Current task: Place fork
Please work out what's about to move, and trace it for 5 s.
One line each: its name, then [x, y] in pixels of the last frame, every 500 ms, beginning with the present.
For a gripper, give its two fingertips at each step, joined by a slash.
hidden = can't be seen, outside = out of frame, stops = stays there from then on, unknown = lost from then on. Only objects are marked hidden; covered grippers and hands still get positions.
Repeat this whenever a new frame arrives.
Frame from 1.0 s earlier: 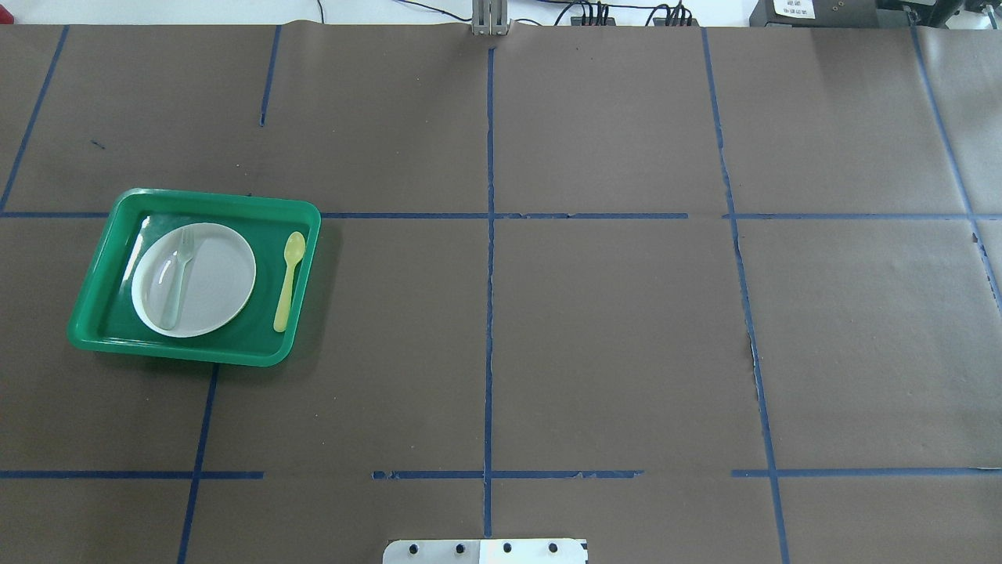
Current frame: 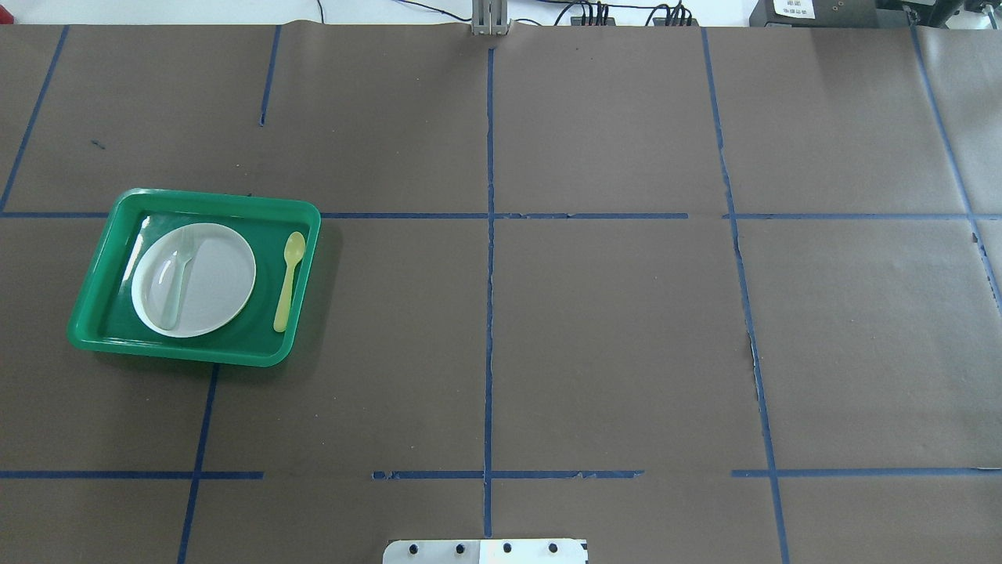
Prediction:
pale translucent plastic fork: [178, 279] [178, 279] [178, 279] [178, 279] [178, 279] [178, 279] [181, 276] [158, 270] [124, 263] stops
robot's left gripper: outside outside/[59, 218] [84, 262]/[143, 262] [137, 272]/[190, 274] [154, 276]/[196, 277] [165, 278]/[200, 280] [179, 279]/[188, 279] [167, 274]/[176, 275] [120, 261]/[129, 263] [109, 262]/[119, 263] [66, 238]/[117, 247]

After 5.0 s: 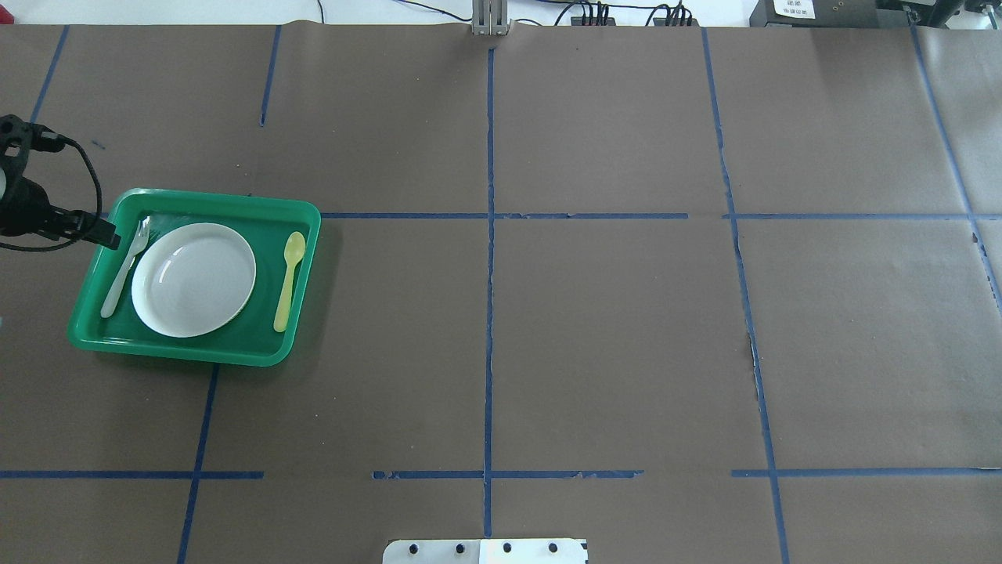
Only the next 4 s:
robot's left gripper: [58, 232]/[110, 242] outside outside outside outside stops

